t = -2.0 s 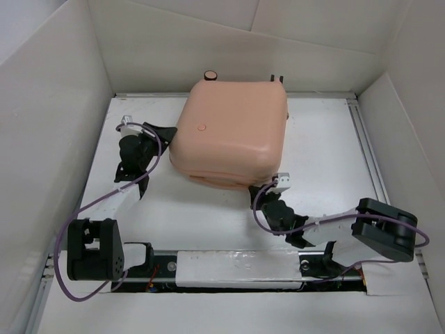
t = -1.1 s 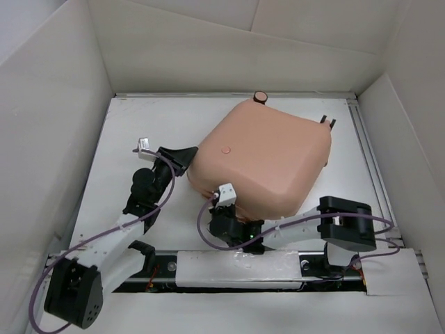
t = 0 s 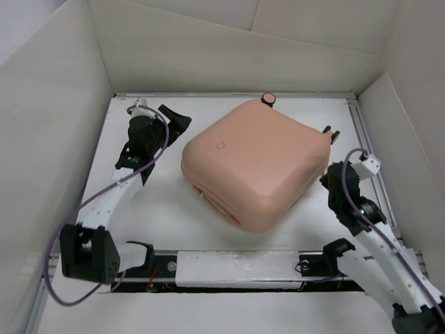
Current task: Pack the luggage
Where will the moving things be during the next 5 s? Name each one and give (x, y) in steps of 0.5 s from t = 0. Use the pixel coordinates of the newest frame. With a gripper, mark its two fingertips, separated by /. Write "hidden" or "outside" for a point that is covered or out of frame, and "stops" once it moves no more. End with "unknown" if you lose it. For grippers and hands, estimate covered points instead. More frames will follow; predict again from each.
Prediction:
pink hard-shell suitcase: (255, 164) (246, 157) (228, 135) (232, 136) (232, 136) (233, 135) (241, 131) (250, 131) stops
robot's left gripper: (176, 132)/(191, 119) (181, 147)/(191, 136) (182, 164)/(192, 157) (172, 161)/(184, 154) (174, 180)/(180, 173) (183, 172)/(187, 167) (202, 171)/(203, 170) (236, 190)/(237, 189) (238, 196)/(239, 195) (240, 191)/(241, 190) (221, 177)/(224, 175)
robot's right gripper: (330, 171)/(330, 171) (300, 164)/(300, 164) (266, 94)/(277, 95) (247, 192)/(247, 192) (239, 196)/(248, 191) (242, 191)/(249, 188) (263, 183)/(263, 183) (279, 182)/(279, 182) (256, 203)/(256, 203) (238, 228)/(238, 227) (259, 193)/(270, 190)

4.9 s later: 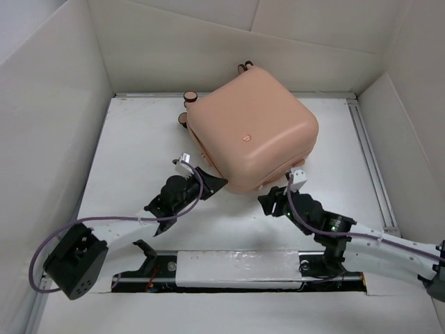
pink hard-shell suitcase: (251, 130) (251, 130) (252, 129) (257, 128) (274, 134) (281, 153) (285, 157) (284, 156) (277, 157) (243, 146) (227, 150)
robot's left gripper: (224, 181)/(226, 179) (218, 178)/(222, 176) (222, 177)/(224, 176) (228, 172)/(229, 171) (222, 166)/(224, 165) (207, 159)/(220, 152) (215, 115)/(228, 102) (229, 111)/(235, 103) (215, 111)/(219, 104) (167, 113)/(170, 106) (160, 159)/(163, 155)
robot's right gripper: (258, 197)/(268, 194) (260, 185)/(269, 182) (256, 187)/(258, 186) (253, 189)/(253, 189) (242, 191)/(242, 191) (253, 217)/(253, 217) (264, 227)/(264, 227) (262, 226)/(262, 226) (265, 227)/(265, 227) (266, 206)/(266, 206) (267, 205)/(267, 205)

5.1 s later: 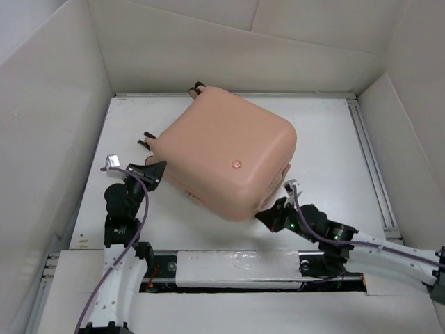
pink hard-shell suitcase: (225, 152) (227, 137) stops
robot's left gripper: (163, 162)/(164, 161) (171, 173)/(172, 172) (180, 176)/(181, 176) (187, 119)/(200, 117) (154, 155)/(167, 138) (156, 149)/(162, 129) (160, 139)/(163, 125) (161, 138)/(164, 125) (164, 141)/(167, 128) (165, 151)/(168, 138) (152, 141)/(164, 133)
robot's right gripper: (256, 215)/(256, 215) (274, 179)/(274, 179) (278, 178)/(278, 178) (274, 184)/(280, 183) (270, 192)/(279, 189) (266, 196)/(279, 190) (281, 194)/(285, 194) (276, 186)/(276, 186) (272, 186)/(272, 186) (276, 185)/(283, 186) (279, 178)/(291, 179)

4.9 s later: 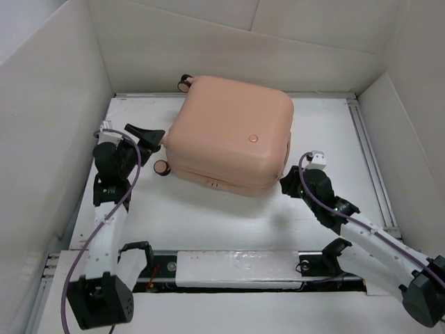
robot's left gripper: (153, 145)/(163, 131) (173, 185)/(184, 180) (156, 124)/(169, 121) (222, 145)/(238, 146) (209, 206)/(222, 206) (210, 191)/(221, 189) (222, 199)/(230, 199) (225, 195)/(231, 195) (233, 188)/(237, 188) (238, 185)/(242, 186) (237, 185)/(241, 185)
robot's right gripper: (281, 179)/(290, 180) (277, 180)/(284, 179) (271, 183)/(283, 179) (273, 181)/(281, 178) (275, 182)/(284, 178) (269, 187)/(277, 183) (271, 183)/(278, 179) (271, 180)/(273, 179) (273, 179)/(273, 179) (258, 196)/(258, 196) (239, 191)/(239, 191)

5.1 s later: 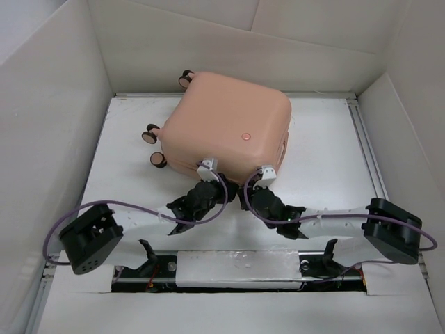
pink hard-shell suitcase: (226, 131) (226, 131) (226, 131) (226, 132) (225, 133) (211, 129) (211, 129) (211, 129) (211, 129) (211, 129) (221, 131)
robot's left gripper: (234, 184)/(239, 184) (181, 158)/(201, 149) (141, 141)/(153, 121) (151, 138)/(160, 119) (156, 139)/(161, 126) (164, 167)/(169, 159) (161, 161)/(165, 157) (161, 159)/(163, 157) (158, 169)/(170, 159) (169, 161)/(171, 160) (177, 160)/(178, 159)
robot's right gripper: (237, 190)/(237, 190) (229, 202)/(245, 198) (259, 199)/(259, 199) (261, 200)/(274, 198) (265, 179)/(267, 179) (271, 135)/(281, 134) (275, 172)/(278, 171) (264, 161)/(271, 159) (264, 155)/(271, 152) (265, 155)/(265, 155) (244, 175)/(244, 175)

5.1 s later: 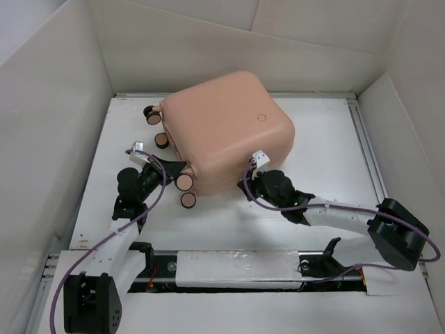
pink hard-shell suitcase: (225, 132) (227, 134) (232, 138) (231, 138) (232, 133) (236, 124) (238, 122) (238, 123) (238, 123) (238, 122) (236, 119)
robot's left gripper: (184, 162)/(185, 162) (181, 161)/(182, 160) (188, 173)/(198, 168) (171, 155)/(186, 144) (160, 147)/(174, 129) (162, 142)/(175, 126) (169, 134)/(180, 125) (168, 148)/(177, 141) (170, 164)/(176, 160) (163, 151)/(177, 140) (159, 134)/(177, 125)
robot's right gripper: (237, 184)/(237, 184) (190, 194)/(190, 194) (216, 198)/(230, 191) (252, 194)/(263, 193) (272, 162)/(282, 164) (281, 166)/(291, 166) (259, 194)/(270, 191) (258, 192)/(269, 188) (262, 182)/(273, 177) (261, 174)/(267, 172) (259, 174)/(269, 171)

